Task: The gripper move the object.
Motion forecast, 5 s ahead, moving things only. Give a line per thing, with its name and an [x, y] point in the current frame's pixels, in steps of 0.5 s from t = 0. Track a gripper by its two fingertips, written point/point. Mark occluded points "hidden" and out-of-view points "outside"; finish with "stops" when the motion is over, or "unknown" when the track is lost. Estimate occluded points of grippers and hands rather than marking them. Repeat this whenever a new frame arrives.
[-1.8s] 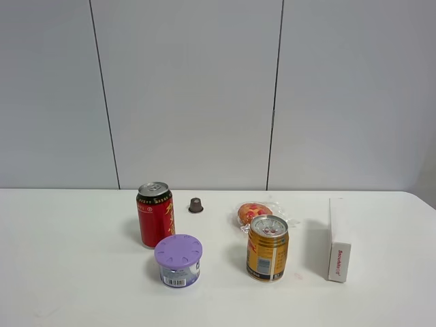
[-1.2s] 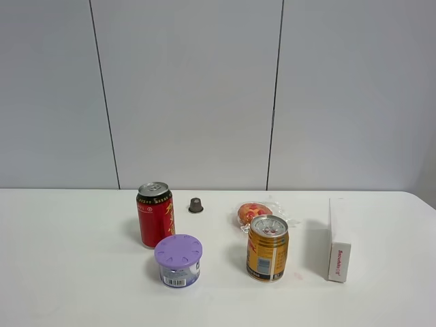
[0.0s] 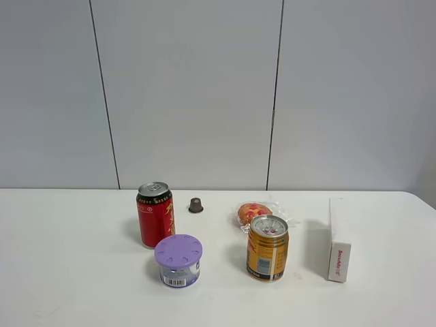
plastic-wrapped pastry with red toppings: [257, 215] [257, 215] [257, 215] [257, 215] [257, 215] [257, 215] [257, 215] [257, 215] [259, 215] [249, 144] [150, 123]
black two-finger gripper: outside outside [329, 111]/[394, 117] [262, 147]/[315, 144] [239, 199]/[286, 190] [232, 212]/[277, 203] [230, 224]/[275, 214] [230, 229]/[274, 219] [241, 228]/[268, 220] [229, 153]/[258, 146] [127, 137]/[159, 124]

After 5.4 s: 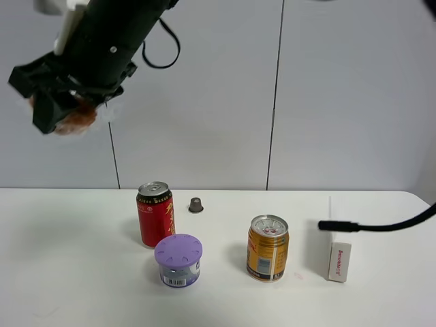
plastic-wrapped pastry with red toppings: [70, 114] [75, 193] [81, 262] [86, 281] [85, 285] stops
black two-finger gripper: [45, 132]/[79, 114] [53, 217]/[81, 197] [63, 290]/[86, 268] [64, 317]/[95, 279] [34, 203]/[79, 159] [90, 108]/[137, 71] [193, 56]/[236, 30] [313, 64]/[352, 54] [398, 147]/[435, 153] outside outside

